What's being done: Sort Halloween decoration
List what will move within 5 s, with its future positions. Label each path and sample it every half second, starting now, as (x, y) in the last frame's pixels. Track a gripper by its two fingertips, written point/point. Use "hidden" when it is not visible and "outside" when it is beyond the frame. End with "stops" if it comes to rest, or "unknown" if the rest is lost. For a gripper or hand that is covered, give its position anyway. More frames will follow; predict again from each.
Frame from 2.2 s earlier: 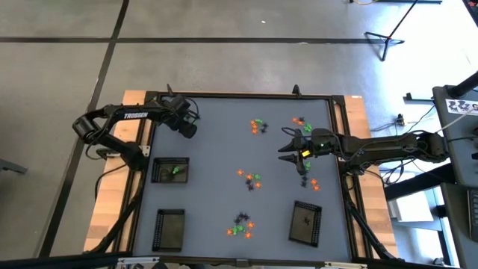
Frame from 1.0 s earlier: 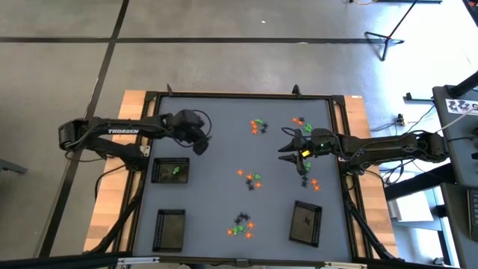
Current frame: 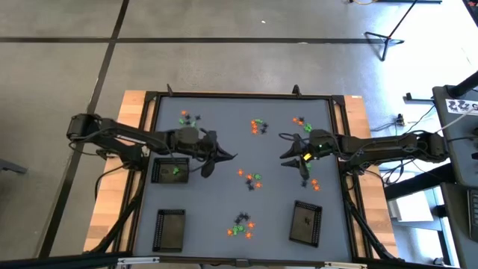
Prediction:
black toy spider: (236, 155) (253, 161) (257, 159) (257, 158) (257, 158) (256, 159) (259, 161) (279, 183) hidden hidden hidden
robot's left gripper: (233, 158)/(233, 158) (252, 165)/(252, 165) (254, 160)/(254, 160) (254, 160)/(254, 160) (254, 160)/(254, 160) (253, 161)/(253, 161) (252, 164)/(252, 164) (250, 163)/(250, 163) (251, 158)/(251, 158) (250, 162)/(250, 162) (232, 144)/(232, 144)
robot's right gripper: (281, 165)/(280, 159) (277, 158)/(277, 152) (274, 150)/(273, 143) (261, 158)/(260, 151) (255, 164)/(254, 157) (253, 161)/(253, 161) (258, 159)/(258, 159) (280, 187)/(280, 186) (301, 215)/(301, 214) (301, 220)/(299, 211) (280, 196)/(279, 186)

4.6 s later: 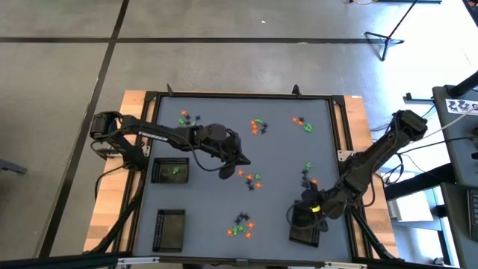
robot's left gripper: (250, 164)/(250, 164) (221, 132)/(221, 132) (194, 109)/(194, 109) (184, 111)/(184, 111) (184, 110)/(184, 110) (184, 110)/(186, 113) (182, 113)/(186, 116) (181, 114)/(184, 117) (183, 112)/(183, 112) (185, 124)/(185, 124) (175, 178)/(175, 178)
robot's right gripper: (298, 218)/(296, 208) (277, 189)/(277, 179) (266, 168)/(266, 158) (261, 157)/(262, 147) (258, 159)/(258, 149) stops

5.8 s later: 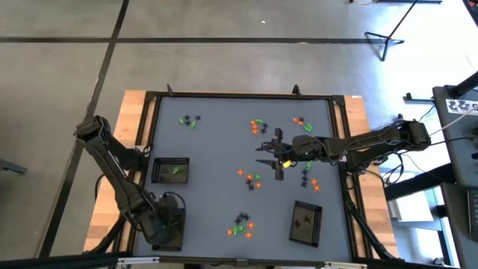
green toy spider: (193, 125) hidden hidden hidden hidden hidden hidden hidden hidden (180, 170) (180, 170)
robot's left gripper: (164, 222)/(165, 225) (178, 182)/(180, 186) (188, 122)/(189, 126) (189, 119)/(192, 121) (194, 123)/(196, 126) (194, 127)/(196, 129) (200, 125)/(200, 126) (184, 145)/(184, 145) (173, 163)/(175, 166) (179, 139)/(183, 145) (192, 117)/(196, 123)

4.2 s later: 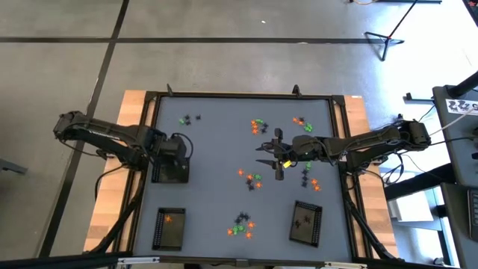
black toy spider: (198, 117) (198, 117) hidden hidden hidden (236, 158) (235, 167) (235, 169) hidden hidden hidden
robot's left gripper: (174, 157)/(177, 163) (186, 127)/(189, 134) (197, 116)/(201, 121) (199, 119)/(202, 122) (208, 125)/(208, 126) (234, 157)/(234, 157) (233, 170)/(233, 170) (232, 170)/(232, 170) (226, 162)/(226, 166) (227, 149)/(228, 159) (234, 154)/(235, 163)
robot's right gripper: (256, 160)/(256, 150) (256, 160)/(256, 150) (256, 160)/(256, 150) (256, 160)/(256, 150) (256, 160)/(256, 150) (246, 164)/(246, 154) (234, 174)/(232, 164) (231, 173)/(231, 172) (241, 176)/(240, 175) (283, 207)/(283, 206) (305, 224)/(305, 222)

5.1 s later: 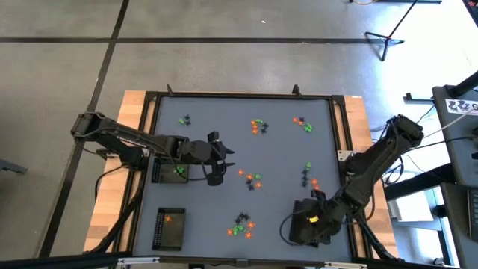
green toy spider: (308, 166) (308, 166) hidden hidden hidden hidden (260, 166) (257, 166) (254, 165) hidden hidden
robot's left gripper: (235, 154)/(235, 163) (234, 150)/(235, 160) (232, 147)/(233, 157) (232, 146)/(233, 155) (231, 146)/(232, 156) (233, 149)/(234, 159) (250, 152)/(249, 162) (255, 160)/(252, 169) (254, 162)/(253, 167) (252, 164)/(252, 164) (231, 157)/(231, 157)
robot's right gripper: (306, 225)/(306, 221) (295, 196)/(297, 188) (307, 169)/(310, 162) (306, 169)/(310, 165) (305, 164)/(305, 164) (279, 160)/(280, 160) (264, 168)/(263, 167) (255, 166)/(255, 165) (254, 167)/(254, 166) (254, 165)/(254, 164) (255, 160)/(255, 159)

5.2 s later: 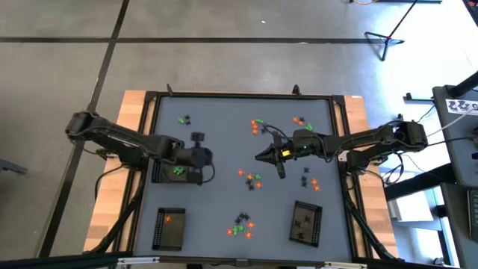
robot's left gripper: (210, 157)/(210, 157) (182, 161)/(182, 164) (186, 151)/(188, 158) (211, 154)/(212, 161) (211, 148)/(212, 154) stops
robot's right gripper: (255, 159)/(255, 158) (255, 156)/(255, 155) (257, 147)/(258, 146) (267, 133)/(269, 130) (266, 131)/(270, 126) (260, 132)/(265, 127) (263, 132)/(265, 130) (263, 136)/(263, 136) (264, 145)/(265, 142) (265, 146)/(267, 142) (266, 146)/(266, 146)

